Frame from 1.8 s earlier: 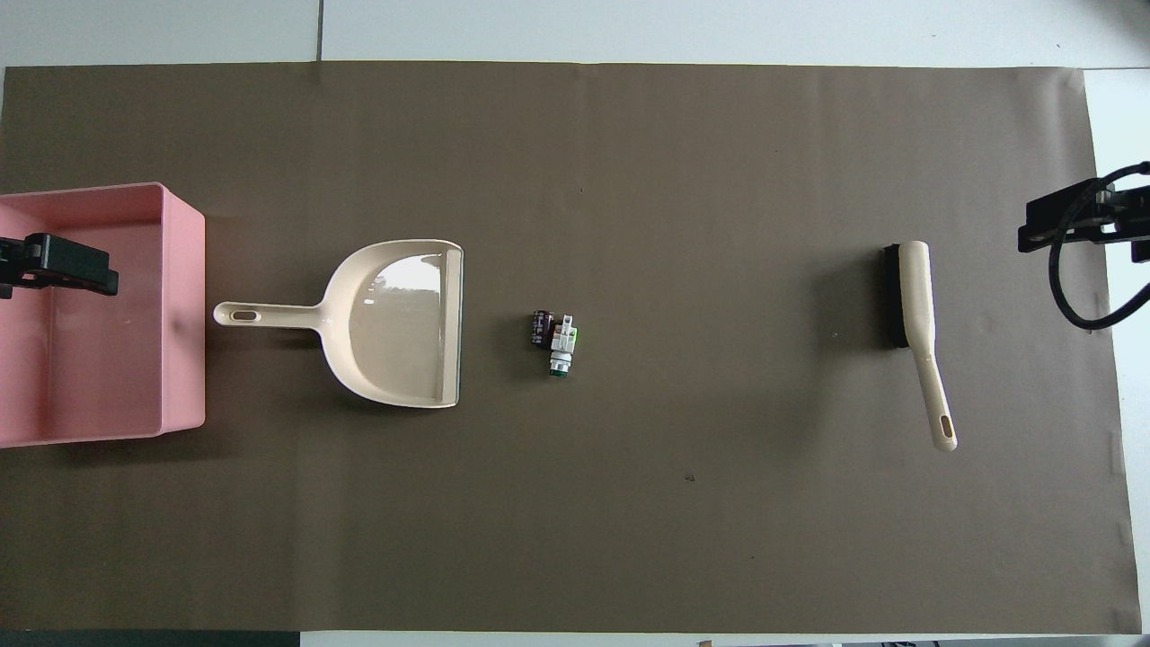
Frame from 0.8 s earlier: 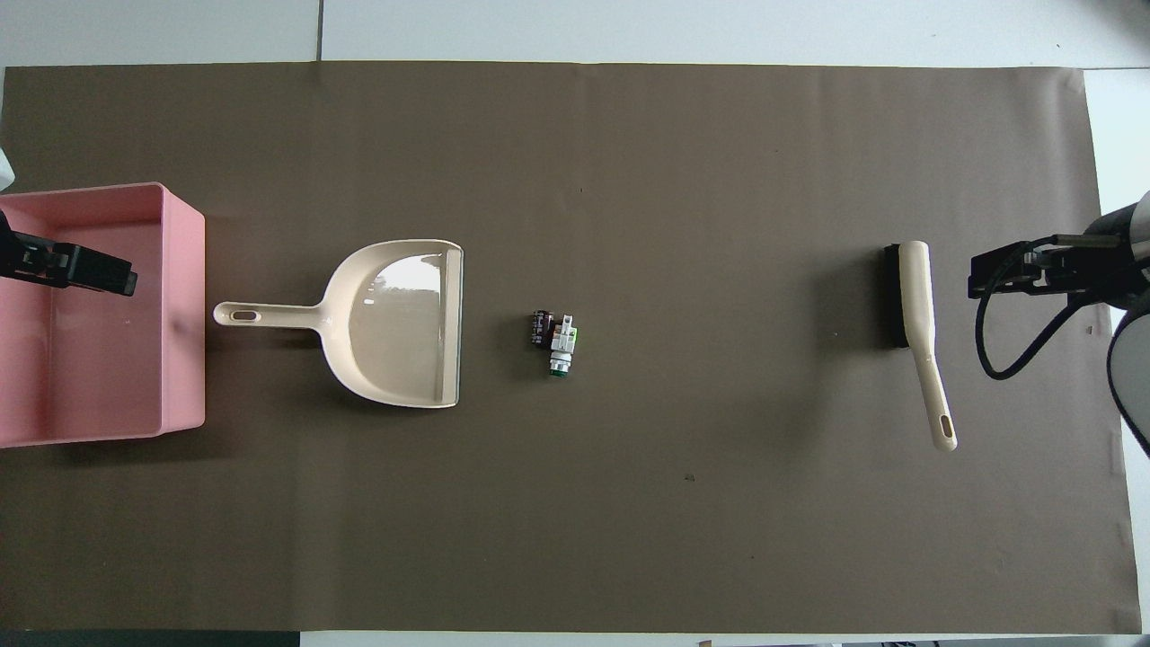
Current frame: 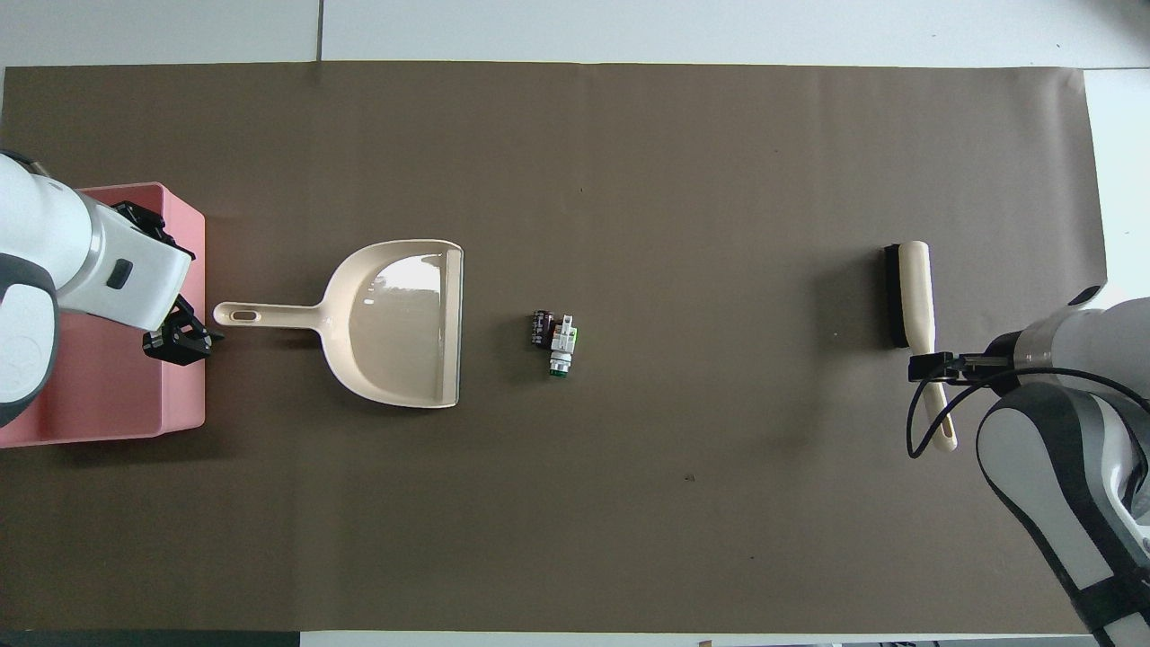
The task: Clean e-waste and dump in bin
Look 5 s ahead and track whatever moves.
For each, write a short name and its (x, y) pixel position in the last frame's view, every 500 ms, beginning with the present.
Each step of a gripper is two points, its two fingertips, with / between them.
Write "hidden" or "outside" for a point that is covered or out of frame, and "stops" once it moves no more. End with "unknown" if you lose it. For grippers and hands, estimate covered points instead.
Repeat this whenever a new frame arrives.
beige dustpan: (359, 323) (359, 323) (359, 323) (359, 323) (361, 320) (363, 316) (345, 314) (359, 320) (381, 323) (399, 323) (407, 328)
beige hand brush: (918, 336) (918, 336) (918, 336) (918, 336) (917, 338) (916, 340) (898, 321) (767, 347) (677, 376) (620, 395) (556, 393)
black cylindrical capacitor: (541, 329) (541, 329) (541, 329) (541, 329) (541, 329) (541, 329) (541, 329) (541, 329) (541, 329) (541, 329) (505, 323)
white and green push-button switch: (562, 345) (562, 345) (562, 345) (562, 345) (562, 345) (562, 345) (562, 345) (562, 345) (562, 345) (562, 345) (527, 342)
robot's left gripper: (204, 330)/(176, 257) (264, 348)/(254, 281) (279, 352)/(273, 290) (301, 353)/(293, 293) (298, 346)/(290, 295) (300, 333)/(298, 310) (280, 332)/(276, 308) (289, 326)/(289, 302) (321, 324)/(322, 300) (342, 324)/(344, 300) (348, 329)/(349, 306)
robot's right gripper: (983, 376)/(914, 371) (962, 379)/(897, 373) (956, 380)/(896, 377) (946, 380)/(902, 378) (944, 381)/(902, 379) (928, 387)/(911, 385) (918, 369)/(900, 369) (793, 377)/(774, 379) (689, 428)/(670, 429) (637, 442)/(619, 441) (563, 435)/(546, 433)

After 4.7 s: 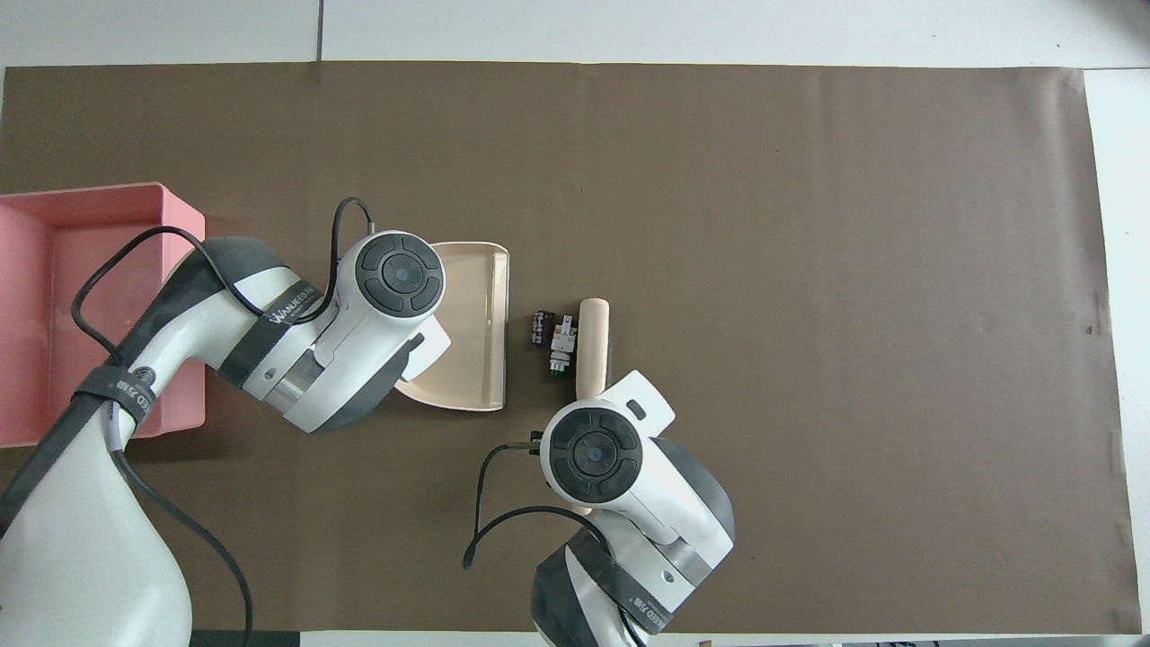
beige dustpan: (404, 325) (410, 330) (411, 331) (402, 325) (374, 319) (289, 298) (115, 279) (14, 297) (9, 305) (9, 302) (6, 316)
beige hand brush: (589, 401) (523, 386) (478, 372) (475, 379) (542, 352) (709, 307) (868, 307) (935, 314) (936, 324) stops
black cylindrical capacitor: (541, 329) (470, 317) hidden hidden (374, 295) (290, 278) (121, 261) hidden (0, 284) (47, 300) (117, 341)
white and green push-button switch: (562, 345) (493, 339) (456, 333) (445, 327) (419, 320) (335, 303) (168, 286) (25, 306) (15, 309) (80, 309) hidden
robot's left gripper: (344, 326)/(346, 302) (350, 332)/(352, 309) (351, 333)/(353, 310) (344, 329)/(345, 306) (310, 320)/(312, 296) (227, 307)/(228, 282) (23, 294)/(22, 266) outside outside outside outside
robot's right gripper: (599, 443)/(581, 442) (526, 433)/(509, 431) (471, 418)/(453, 415) (474, 427)/(456, 424) (537, 413)/(517, 410) (722, 362)/(701, 360) (894, 354)/(875, 354) (955, 363)/(937, 363) (953, 371)/(935, 372) (956, 375)/(938, 375) (970, 373)/(924, 376)

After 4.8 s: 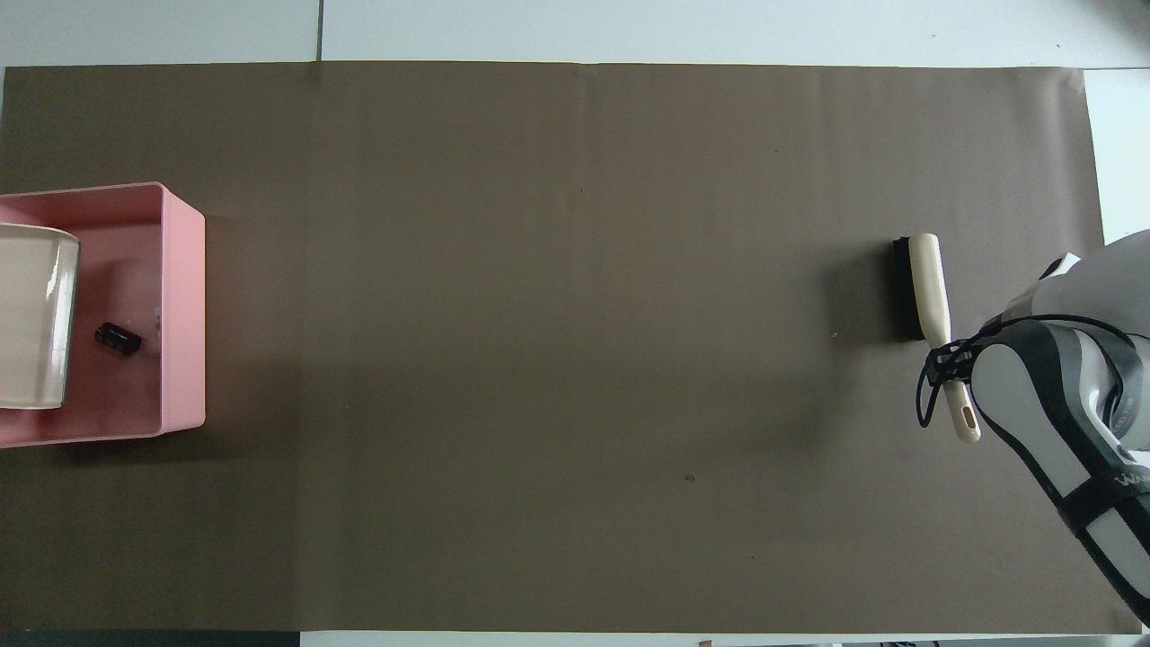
beige dustpan: (7, 315) (4, 319) (2, 320) (13, 312) (85, 299) (215, 308) (307, 334) (347, 351) (362, 358) stops
robot's left gripper: outside outside outside outside outside (129, 307)/(130, 279) (247, 332)/(250, 307) (281, 347)/(285, 323) (300, 358)/(303, 334) (284, 370)/(280, 308) (248, 384)/(184, 346)
robot's right gripper: (960, 374)/(933, 376) (999, 349)/(929, 356) (1009, 300)/(922, 297) (1133, 293)/(1024, 271) (1134, 285)/(1030, 260) (1143, 281)/(1038, 261) (1148, 286)/(1043, 266) stops

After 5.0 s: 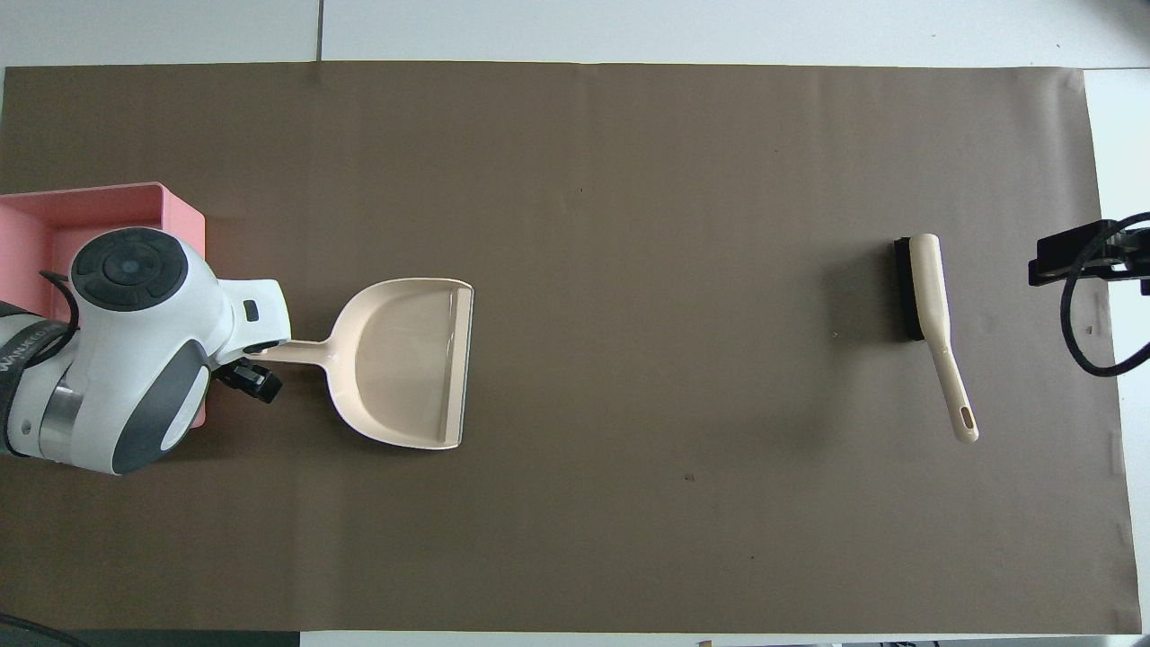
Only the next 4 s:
robot's left gripper: (249, 383)/(183, 348) (200, 305)/(115, 307) (123, 254)/(25, 267) (83, 279)/outside (69, 287)/outside (66, 288)/outside (64, 289)/outside (79, 292)/outside (87, 293)/outside

